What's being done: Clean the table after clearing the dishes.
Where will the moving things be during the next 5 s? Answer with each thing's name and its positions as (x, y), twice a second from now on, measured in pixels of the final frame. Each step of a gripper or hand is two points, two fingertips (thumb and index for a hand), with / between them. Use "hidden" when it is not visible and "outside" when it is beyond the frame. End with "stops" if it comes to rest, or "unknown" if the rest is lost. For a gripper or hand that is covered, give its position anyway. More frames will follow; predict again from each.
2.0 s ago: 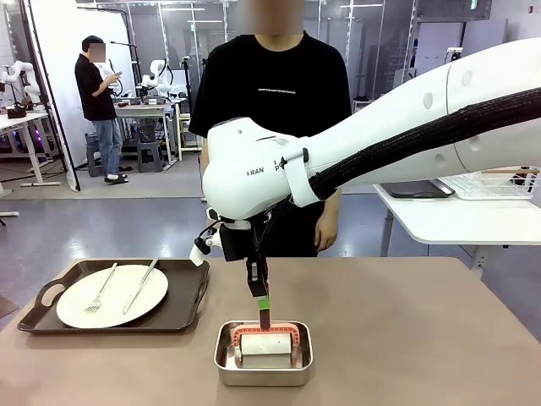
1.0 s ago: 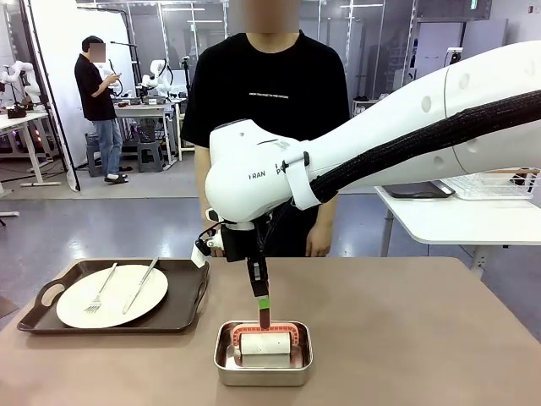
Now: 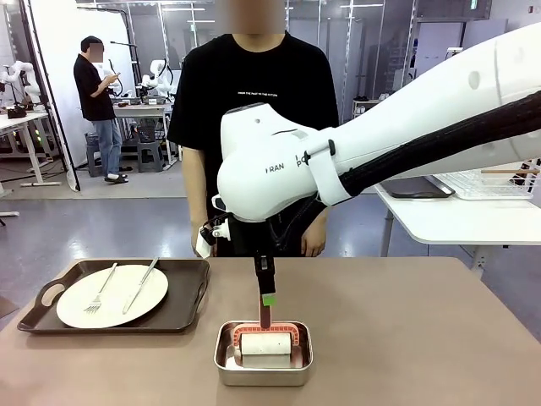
hand on the left: (215, 252)/(211, 257) (218, 252)/(214, 258) (219, 252)/(215, 258) (218, 252)/(213, 257) (213, 252)/(209, 257) (206, 253)/(202, 258) (211, 252)/(206, 257) (214, 252)/(210, 257) (216, 252)/(211, 257) (215, 252)/(211, 257) (199, 252)/(194, 257)
hand on the right: (303, 251)/(308, 257) (305, 251)/(309, 257) (305, 251)/(309, 257) (303, 251)/(307, 257) (299, 251)/(303, 257) (292, 252)/(297, 257) (296, 252)/(301, 257) (299, 252)/(304, 257) (301, 252)/(305, 257) (299, 252)/(303, 257) (292, 252)/(296, 257)
robot's right gripper: (267, 279)/(268, 304) (272, 271)/(272, 299) (270, 271)/(271, 300) (270, 271)/(270, 299) (270, 271)/(270, 299) (270, 271)/(270, 299) (271, 249)/(264, 273) (337, 218)/(322, 218) (425, 233)/(428, 211) (515, 238)/(527, 207) outside

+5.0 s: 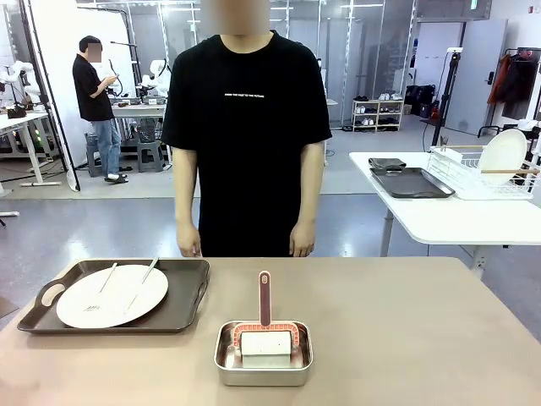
dark brown tray: (118, 295) (118, 295) (118, 295) (143, 283) (237, 249) (358, 203) (389, 183) (403, 178) (409, 181) stops
white plate: (112, 296) (112, 296) (113, 296) (136, 282) (227, 247) (356, 202) (388, 182) (403, 177) (409, 181) stops
silver fork: (101, 289) (101, 289) (102, 289) (125, 275) (211, 243) (352, 203) (388, 184) (405, 179) (410, 183) stops
silver knife: (140, 286) (140, 286) (141, 285) (162, 271) (241, 241) (358, 198) (387, 179) (401, 175) (406, 178) stops
hand on the left: (199, 252)/(194, 257) (123, 247)/(117, 253) (88, 257)/(79, 260) (108, 256)/(95, 257) (179, 231)/(172, 236) (306, 209)/(299, 212) (371, 194)/(364, 198) (400, 191)/(392, 193) (395, 199)/(386, 200) (355, 212)/(349, 217) (356, 203)/(348, 209)
hand on the right: (292, 252)/(296, 257) (249, 248)/(254, 254) (216, 258)/(222, 264) (221, 257)/(228, 264) (284, 224)/(292, 228) (353, 182)/(363, 181) (357, 166)/(364, 166) (363, 159)/(369, 161) (367, 162)/(373, 163) (352, 168)/(359, 167) (363, 156)/(373, 152)
robot's left gripper: outside outside outside outside outside outside outside outside (7, 232)/(3, 263) (103, 217)/(95, 233) (155, 239)/(152, 235)

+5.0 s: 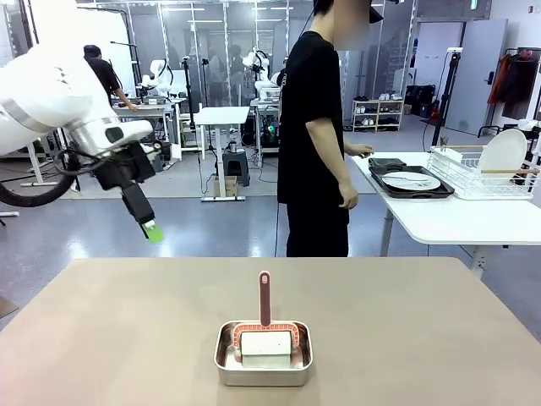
silver knife: (407, 178) (407, 178) (407, 178) (391, 139) (391, 146) (391, 149) (392, 140) (394, 138) (408, 137) (420, 131) (439, 119)
dark gray cloth: (387, 163) (387, 163) (385, 164) (386, 147) (393, 145) (394, 149) (400, 139) (394, 141) (380, 147) (376, 143) (374, 142)
hand on the left: (356, 203)/(348, 209) (394, 169)/(390, 174) (399, 173)/(391, 181) (388, 142)/(383, 151) (387, 144)/(383, 153) (385, 149)/(381, 158) (385, 143)/(382, 153) (388, 142)/(385, 152) (408, 133)/(407, 140) (420, 128)/(418, 135) (440, 112)/(440, 119)
hand on the right: (363, 156)/(373, 152) (371, 161)/(379, 161) (368, 156)/(375, 158) (372, 133)/(380, 135) (376, 136)/(387, 138) (379, 136)/(390, 141) (387, 128)/(395, 134) (383, 129)/(390, 137) (374, 138)/(381, 147) (370, 137)/(377, 144) (367, 137)/(374, 144)
robot's left gripper: (155, 239)/(152, 235) (159, 246)/(157, 239) (180, 246)/(182, 236) (253, 241)/(257, 224) (265, 258)/(267, 244) (262, 278)/(265, 264) (265, 291)/(268, 276) (267, 307)/(270, 291) (269, 313)/(270, 296) (267, 314)/(268, 302) (268, 311)/(269, 307)

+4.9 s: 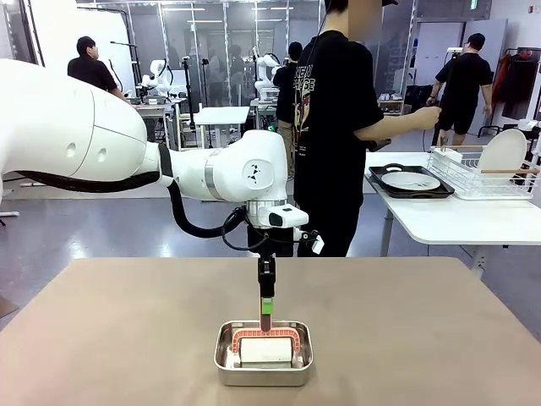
pink lint roller: (265, 331) (265, 325) (265, 320) (265, 318) (254, 298) (230, 254) (218, 256) (209, 270) (206, 281) (207, 292) (194, 300)
silver fork: (412, 183) (412, 183) (412, 183) (412, 183) (400, 155) (390, 148) (387, 146) (385, 144) (392, 142) (404, 139) (432, 132)
silver knife: (439, 115) (441, 135) (442, 152) stops
dark gray cloth: (374, 142) hidden hidden (380, 142) (380, 144) (390, 142) (391, 141) (390, 140) (387, 140) (381, 142) (374, 140)
hand on the left: (440, 109)/(440, 116) (441, 123)/(440, 130) (427, 162)/(422, 172) (405, 180)/(399, 187) (404, 149)/(397, 158) (391, 140)/(387, 150) (389, 137)/(385, 146) (388, 135)/(385, 144) (396, 134)/(394, 143) (410, 134)/(407, 142) (434, 127)/(433, 135)
hand on the right: (367, 137)/(374, 144) outside outside (372, 135)/(381, 141) (374, 134)/(383, 140) (381, 132)/(393, 139) (383, 130)/(396, 137) (383, 129)/(396, 135) (380, 129)/(392, 136) (375, 129)/(385, 138) (369, 133)/(378, 140)
robot's left gripper: (268, 312)/(269, 306) (268, 309)/(268, 305) (268, 300)/(268, 300) (268, 300)/(268, 296) (257, 276)/(258, 273) (238, 229)/(239, 226) (204, 241)/(199, 240) (204, 262)/(197, 261) (204, 262)/(197, 262) (203, 276)/(195, 278) (188, 283)/(181, 285)

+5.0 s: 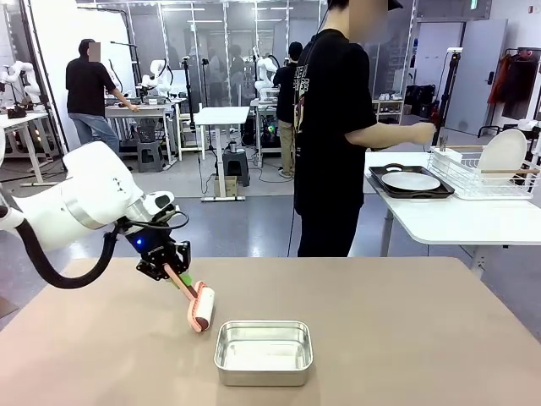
pink lint roller: (194, 300) (186, 299) (172, 300) (146, 301) (119, 300) (90, 298) (85, 297) (81, 296) (76, 293) (49, 275) (52, 253)
white plate: (411, 181) (411, 181) (411, 181) (411, 181) (411, 181) (412, 181) (409, 164) (405, 149) (401, 147) (404, 144) (407, 145)
silver fork: (432, 132) (445, 120) (456, 129) (443, 147) (443, 152) stops
dark gray cloth: (374, 140) (374, 137) (368, 138) hidden (377, 137) (380, 140) (391, 141) (402, 144) (411, 145) (409, 136) (409, 138)
hand on the left: (434, 127)/(433, 135) (457, 104)/(454, 113) (454, 121)/(453, 129) (443, 131)/(440, 139) (390, 176)/(383, 183) (402, 184)/(396, 189) (400, 163)/(394, 170) (398, 147)/(391, 154) stops
hand on the right: (369, 133)/(378, 140) (369, 131)/(378, 139) outside outside (364, 135)/(372, 143) (368, 135)/(377, 143) (380, 137)/(390, 144) (391, 139)/(403, 145) (398, 138)/(410, 144) (399, 129)/(411, 134) (397, 131)/(410, 136)
robot's left gripper: (188, 283)/(181, 285) (179, 283)/(172, 286) (164, 283)/(157, 286) (139, 283)/(132, 286) (113, 283)/(106, 285) (88, 281)/(80, 282) (79, 281)/(71, 282) (79, 281)/(71, 282) (79, 279)/(70, 280) (55, 261)/(46, 260) (57, 244)/(47, 242)

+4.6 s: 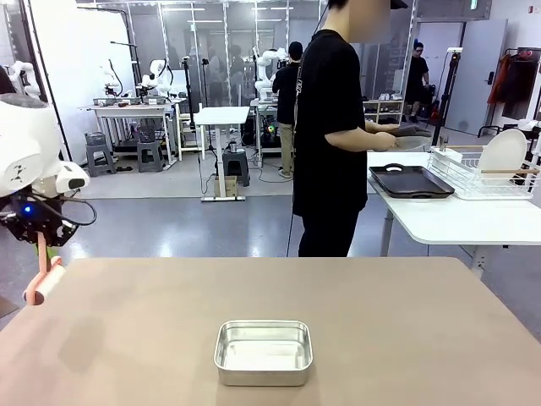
pink lint roller: (44, 271) (54, 248) (63, 225) (85, 230) (88, 230) (87, 229) (147, 212) (232, 225) (250, 280) (258, 305) (259, 315)
white plate: (405, 143) (408, 145) (410, 148) (399, 151) (417, 134) (470, 127) (484, 148) (489, 156) stops
dark gray cloth: (409, 134) (409, 139) (409, 144) (411, 155) (396, 152) (382, 142) (371, 142) hidden (379, 144) (391, 161) (390, 162)
hand on the left: (398, 141)/(391, 149) (400, 144)/(392, 151) (402, 146)/(394, 153) (395, 146)/(388, 153) (417, 131)/(412, 141) (474, 112)/(474, 124) (493, 126)/(499, 132) (498, 137)/(510, 136) (440, 158)/(439, 165) (355, 211)/(345, 217) (354, 205)/(344, 211)
hand on the right: (400, 127)/(412, 132) (397, 131)/(409, 137) (394, 136)/(407, 143) (399, 145)/(409, 153) (389, 145)/(398, 153) (376, 137)/(385, 145) outside outside (373, 141)/(380, 148) (380, 153)/(386, 156) (375, 147)/(383, 146)
robot's left gripper: (50, 255)/(41, 253) (58, 238)/(48, 236) (65, 204)/(55, 202) (94, 212)/(85, 209) (90, 210)/(81, 207) (91, 210)/(82, 207) (139, 196)/(133, 190) (249, 210)/(246, 203) (256, 262)/(255, 254) (264, 291)/(263, 283) (264, 297)/(263, 289)

